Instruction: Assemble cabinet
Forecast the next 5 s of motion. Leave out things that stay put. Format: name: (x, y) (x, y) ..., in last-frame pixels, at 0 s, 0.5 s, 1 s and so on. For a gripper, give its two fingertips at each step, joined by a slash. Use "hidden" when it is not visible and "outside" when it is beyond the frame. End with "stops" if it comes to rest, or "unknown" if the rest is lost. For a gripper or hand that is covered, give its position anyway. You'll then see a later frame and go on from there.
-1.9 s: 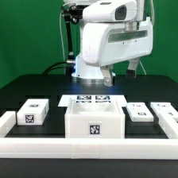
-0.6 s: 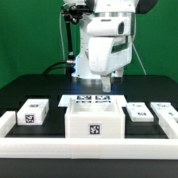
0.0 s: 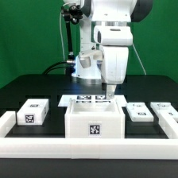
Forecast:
white cabinet body: (95, 120) (95, 120) (95, 120) (96, 119) (97, 120) (99, 123) (108, 125) (132, 126) (143, 126) stops
gripper: (109, 97)/(105, 90) (107, 102)/(103, 94) (107, 113)/(104, 103) (106, 111)/(104, 106) (105, 108)/(105, 108) (105, 108)/(105, 108) (116, 115)/(115, 114) (142, 115)/(142, 115) (150, 115)/(150, 115) (150, 117)/(148, 114) (152, 120)/(146, 110)

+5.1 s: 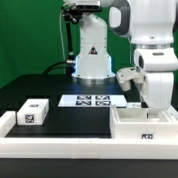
white cabinet door with handle: (167, 112) (167, 112) (167, 112) (167, 112) (167, 112) (167, 112) (167, 112) (169, 112) (167, 109) (158, 99) (146, 94)
gripper: (152, 121)/(146, 110) (152, 117)/(145, 107) (159, 93)/(153, 86) (169, 97)/(161, 90) (169, 99)/(161, 91) (169, 109)/(162, 101) (167, 113)/(160, 105) (164, 110)/(163, 108) (164, 109)/(163, 109) (153, 93)/(152, 93) (143, 91)/(142, 90)

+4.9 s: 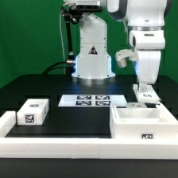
white cabinet door with handle: (146, 94) (143, 95) (143, 96) (143, 97) (143, 97) (143, 98) (146, 100) (147, 102) (150, 107) (155, 114) (156, 116)
gripper: (142, 90)/(142, 90) (139, 91)/(138, 90) (137, 93)/(137, 93) (139, 93)/(139, 92) (139, 93)/(139, 92) (139, 94)/(138, 93) (142, 95)/(142, 95) (142, 99)/(142, 98) (144, 102)/(143, 102) (149, 112)/(149, 111) (149, 113)/(148, 111)

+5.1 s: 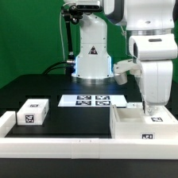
white cabinet door with handle: (140, 112) (140, 112) (140, 112) (140, 112) (140, 112) (140, 112) (140, 112) (140, 112) (140, 112) (140, 110) (135, 104)
gripper: (149, 113)/(148, 111) (149, 99)/(144, 90) (148, 97)/(144, 89) (144, 95)/(140, 88) (143, 95)/(139, 89) (142, 101)/(139, 93) (141, 108)/(138, 99) (141, 111)/(139, 103) (140, 107)/(140, 106) (140, 107)/(140, 106) (133, 97)/(132, 97)

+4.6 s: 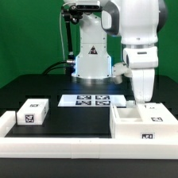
white cabinet door with handle: (139, 110) (134, 103) (129, 96) (126, 95) (124, 96) stops
gripper: (140, 107)/(139, 106) (131, 96)/(131, 95) (129, 92)/(129, 91) (127, 89)/(127, 88) (125, 89)/(125, 88) (123, 90)/(122, 89) (123, 89)/(122, 89) (123, 91)/(122, 90) stops

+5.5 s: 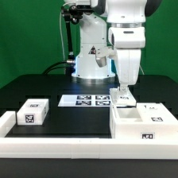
white cabinet body: (144, 126) (144, 126) (144, 126) (144, 126) (144, 126) (144, 126) (143, 126) (142, 125) (142, 125) (142, 125) (140, 125)
white cabinet door with handle: (156, 116) (156, 116) (156, 116) (156, 116) (156, 116) (155, 116) (154, 115) (153, 115) (153, 115) (153, 115) (150, 115)
white cabinet door with handle: (123, 97) (122, 98) (122, 98) (122, 98) (122, 97) (122, 97) (120, 97) (121, 99) (122, 102) (123, 106) (123, 112)
gripper: (123, 91)/(123, 90) (123, 92)/(123, 91) (123, 92)/(123, 91) (122, 92)/(121, 91) (122, 91)/(121, 90) (124, 91)/(124, 90) (121, 91)/(120, 90) (121, 93)/(121, 92) (122, 95)/(122, 94) (122, 98)/(122, 97) (121, 104)/(121, 103)

